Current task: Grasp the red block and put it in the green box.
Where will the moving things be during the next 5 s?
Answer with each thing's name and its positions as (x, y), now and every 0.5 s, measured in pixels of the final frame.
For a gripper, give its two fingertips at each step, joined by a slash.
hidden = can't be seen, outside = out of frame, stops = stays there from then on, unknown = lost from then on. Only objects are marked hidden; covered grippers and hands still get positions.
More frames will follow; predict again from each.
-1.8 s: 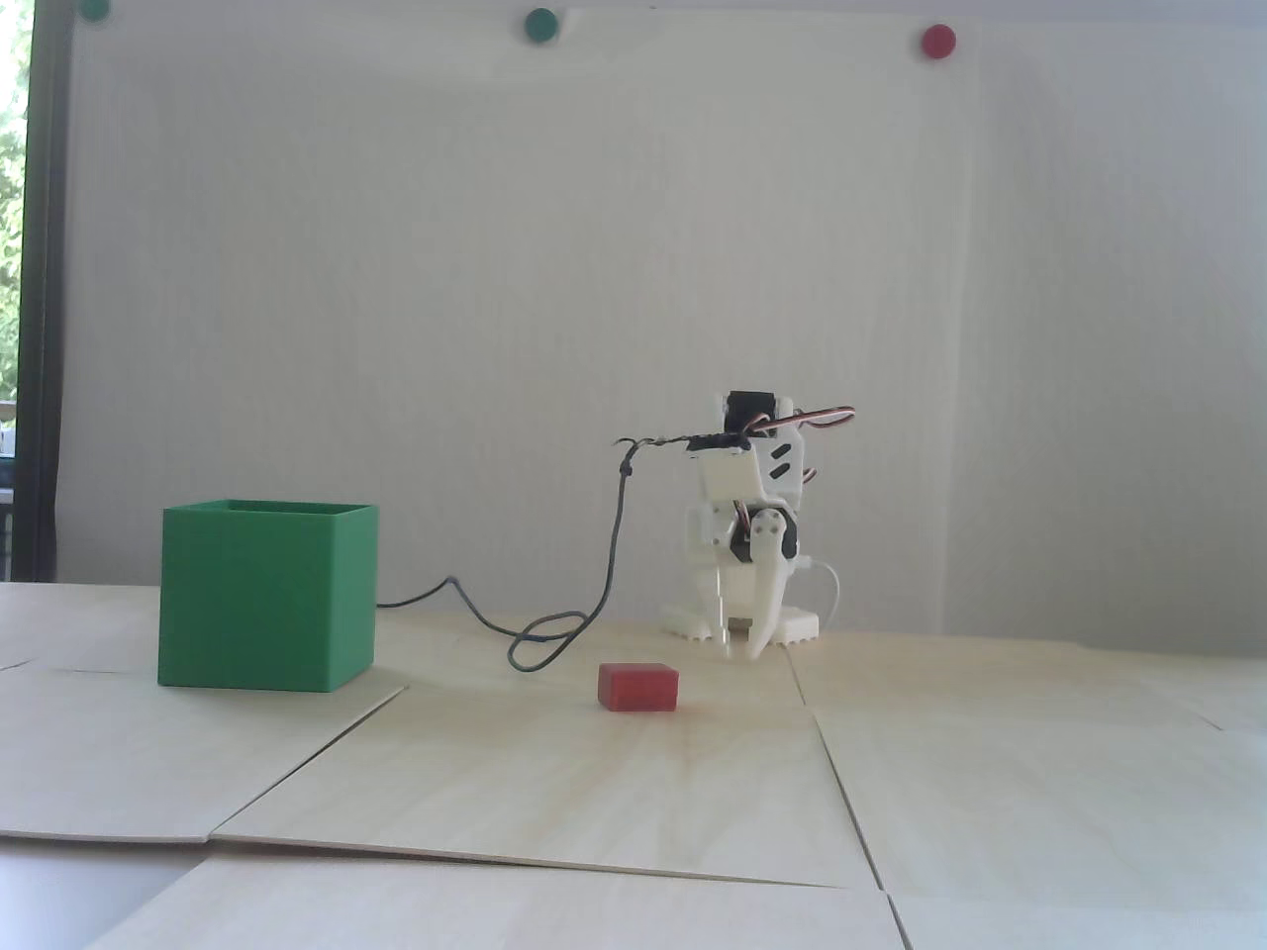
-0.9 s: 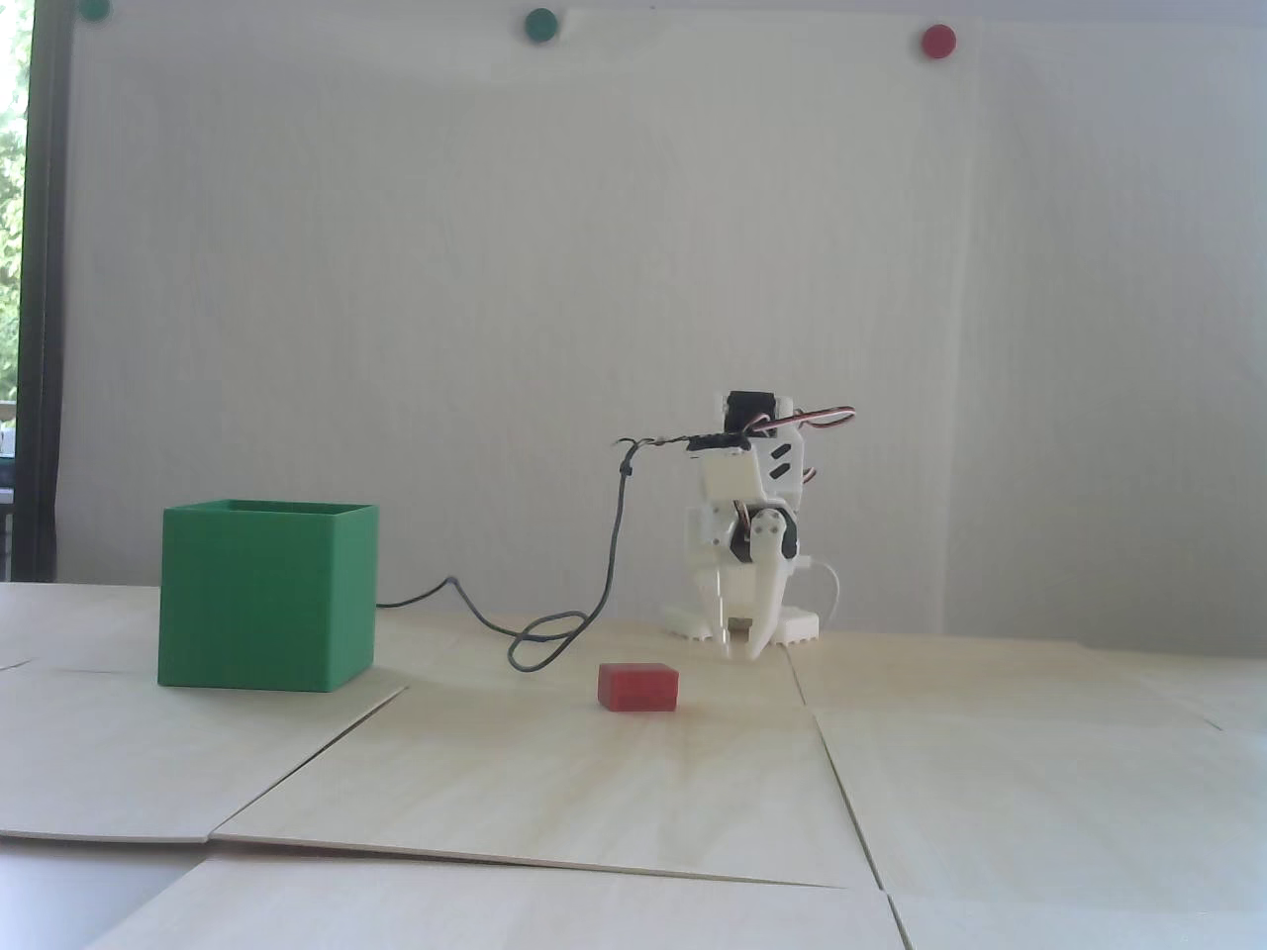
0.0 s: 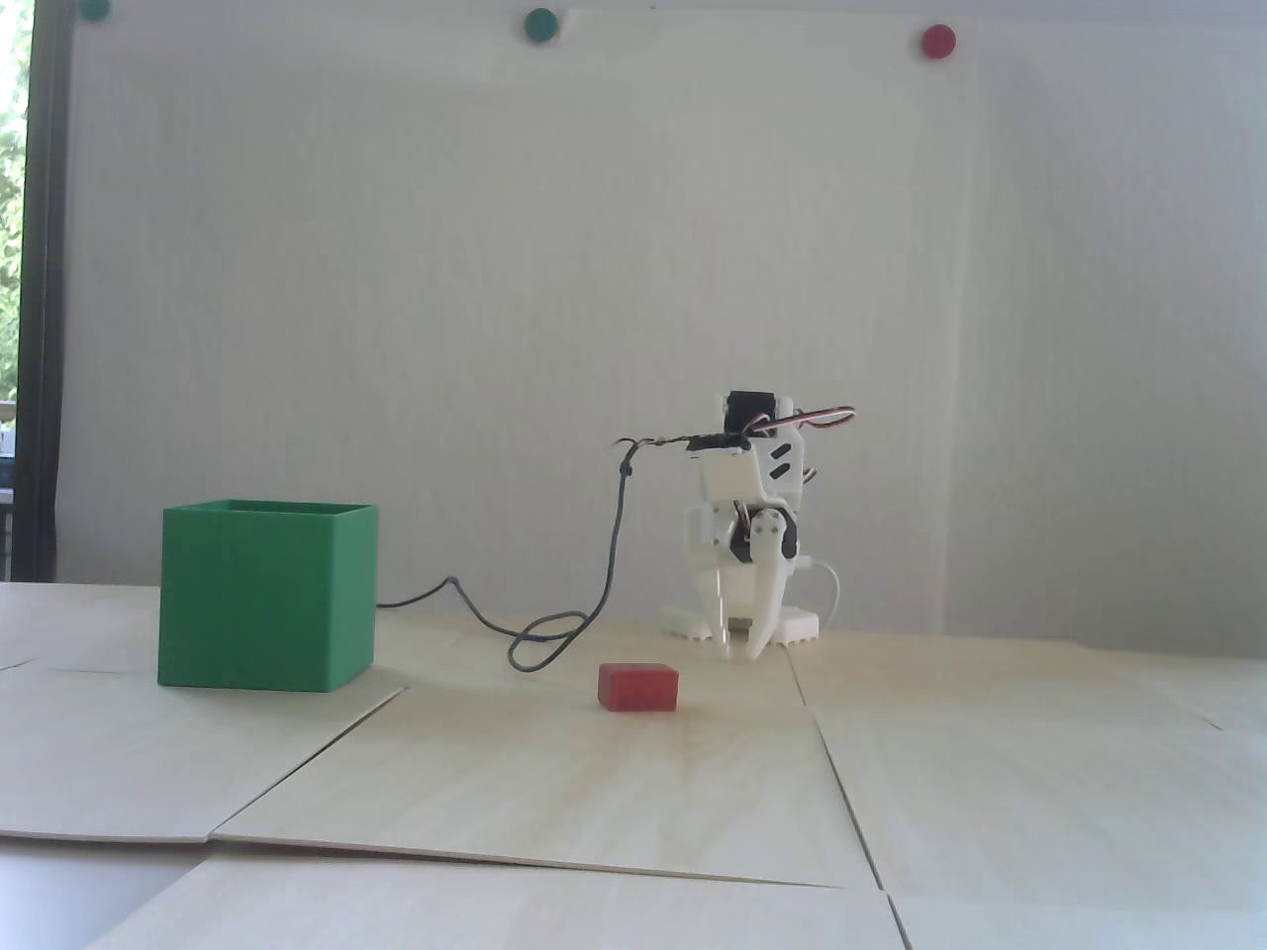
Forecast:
gripper: (731, 644)/(734, 644) (731, 644)/(734, 644) (731, 644)/(734, 644) (732, 652)/(735, 652) (760, 616)/(783, 614) (769, 631)/(798, 631) (742, 611)/(771, 613) (744, 628)/(774, 630) (665, 620)/(695, 622) (643, 632)/(672, 635) (633, 654)/(662, 656)

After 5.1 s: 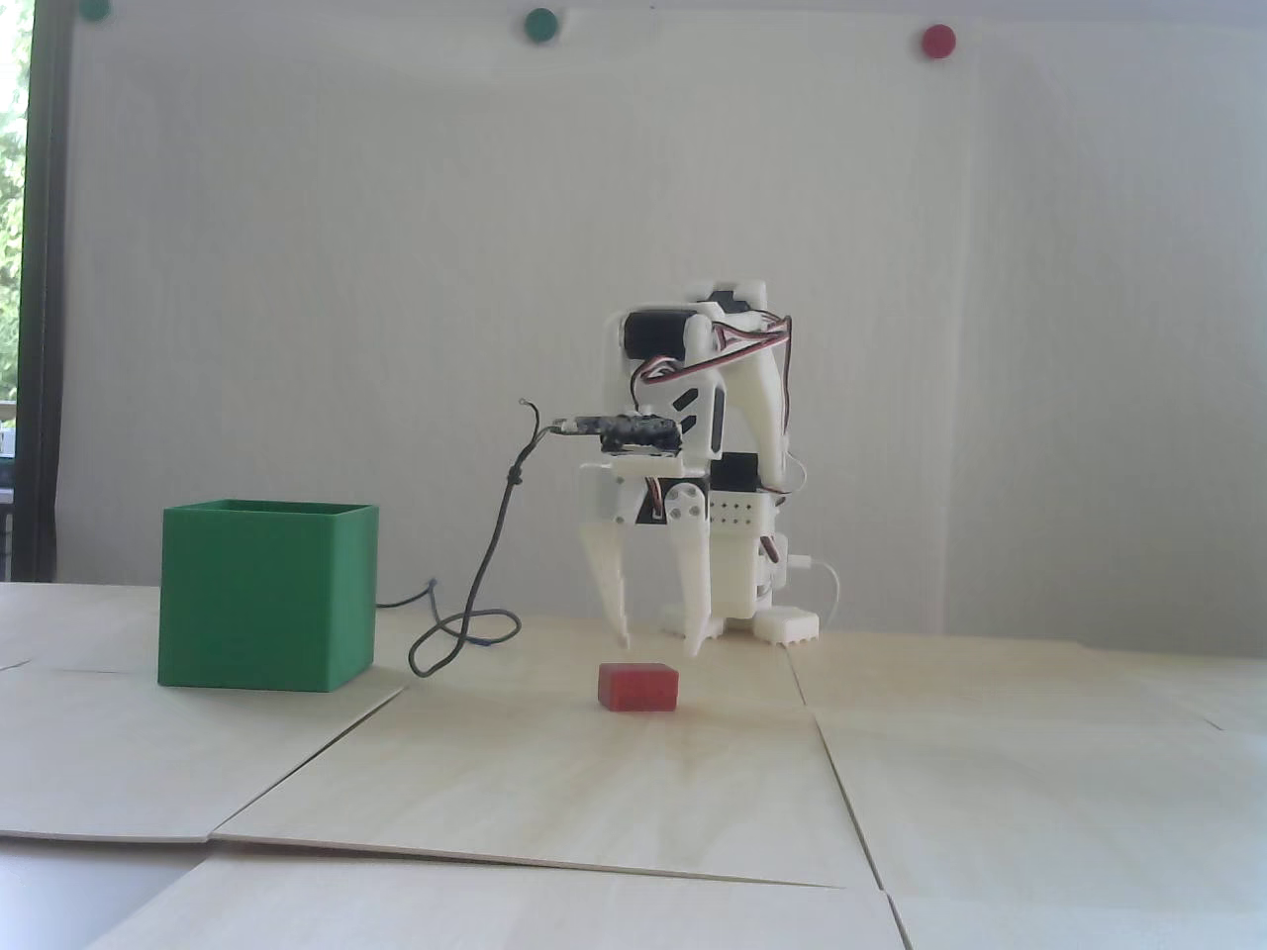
gripper: (633, 654)/(662, 656) (623, 643)/(653, 646) (622, 644)/(653, 646) (618, 643)/(648, 647) (613, 656)/(644, 659) (618, 655)/(653, 659) (618, 656)/(678, 663) (618, 656)/(678, 663) (598, 654)/(657, 661) (597, 654)/(656, 661) (598, 681)/(657, 687)

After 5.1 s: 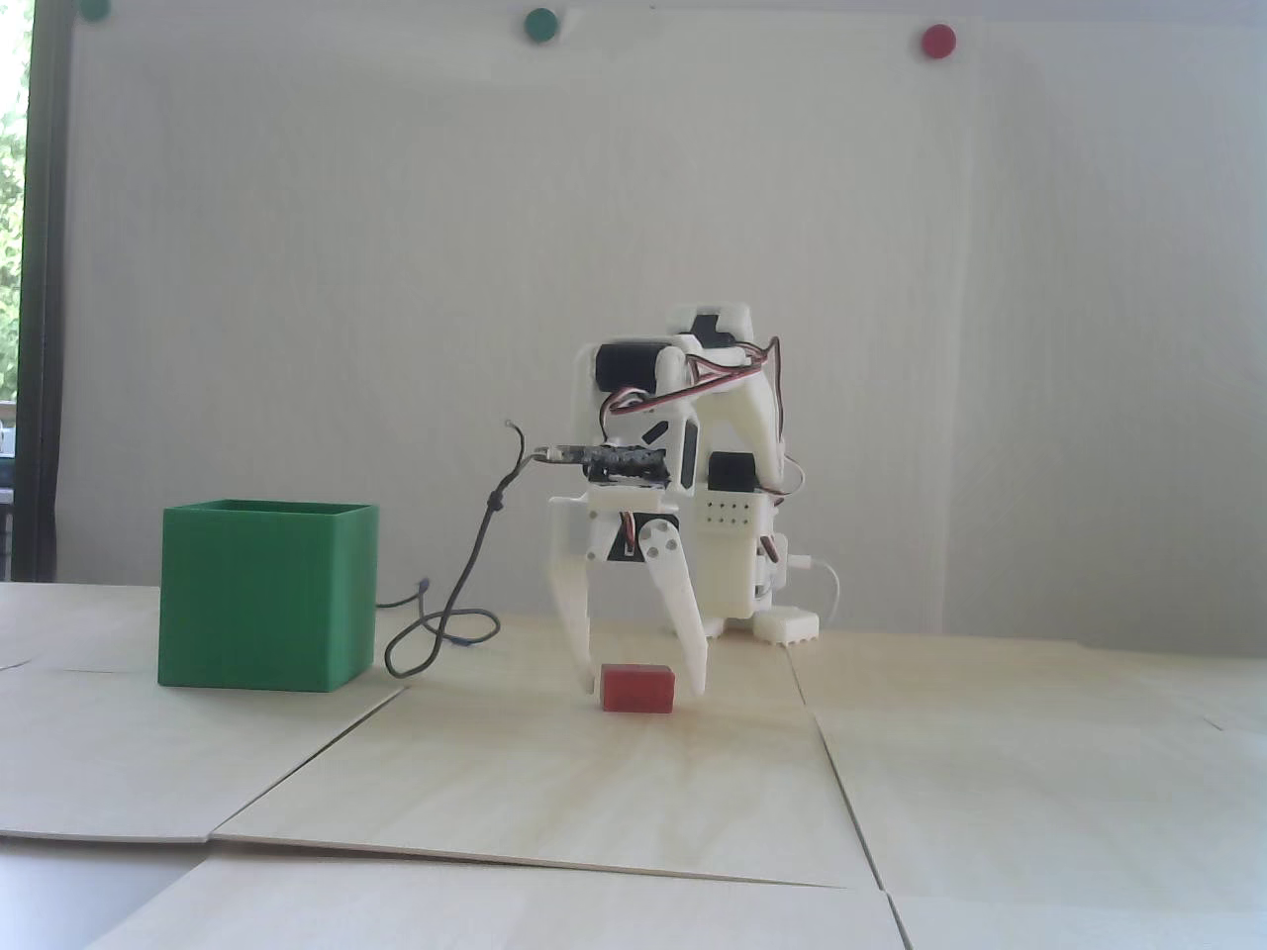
red block: (637, 689) (636, 690) (594, 654) (388, 471) (333, 463) (342, 441) (340, 418) (312, 411) (299, 408) stops
gripper: (599, 694)/(658, 700) (600, 712)/(644, 717) (616, 705)/(649, 709) (388, 489)/(408, 491) (322, 475)/(333, 477) (336, 456)/(351, 457) (333, 431)/(350, 430) (299, 415)/(312, 415) (288, 414)/(301, 415) stops

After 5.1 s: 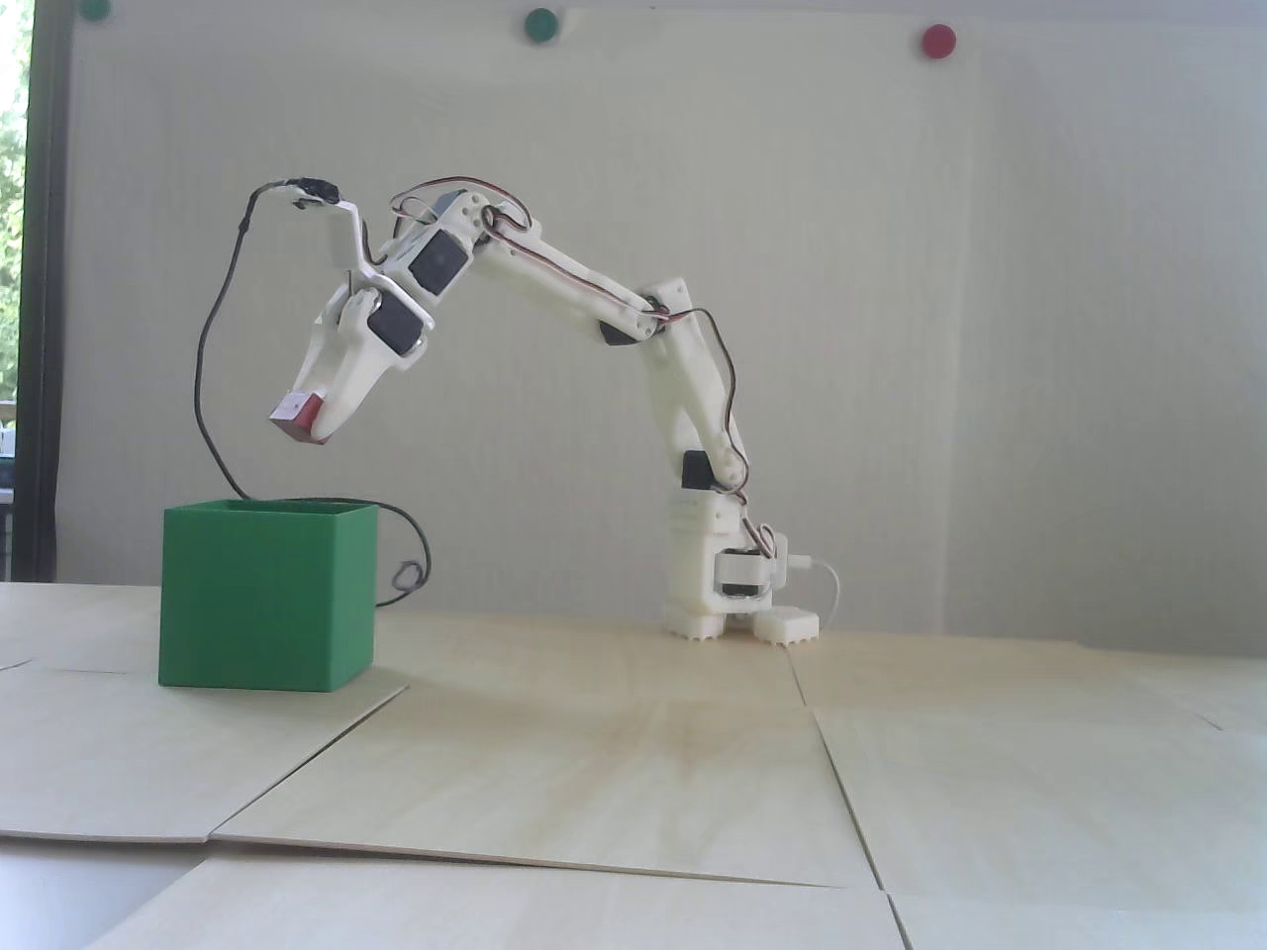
red block: (299, 418) (293, 404) (287, 390) hidden hidden hidden hidden hidden hidden hidden hidden
gripper: (291, 423)/(302, 424) (284, 402)/(298, 402) (278, 396)/(292, 396) (277, 396)/(295, 397) (318, 412)/(334, 411) (538, 360)/(538, 360) (564, 471)/(565, 471) (672, 605)/(673, 605) (714, 631)/(714, 631) (720, 639)/(720, 639) (721, 643)/(721, 643)

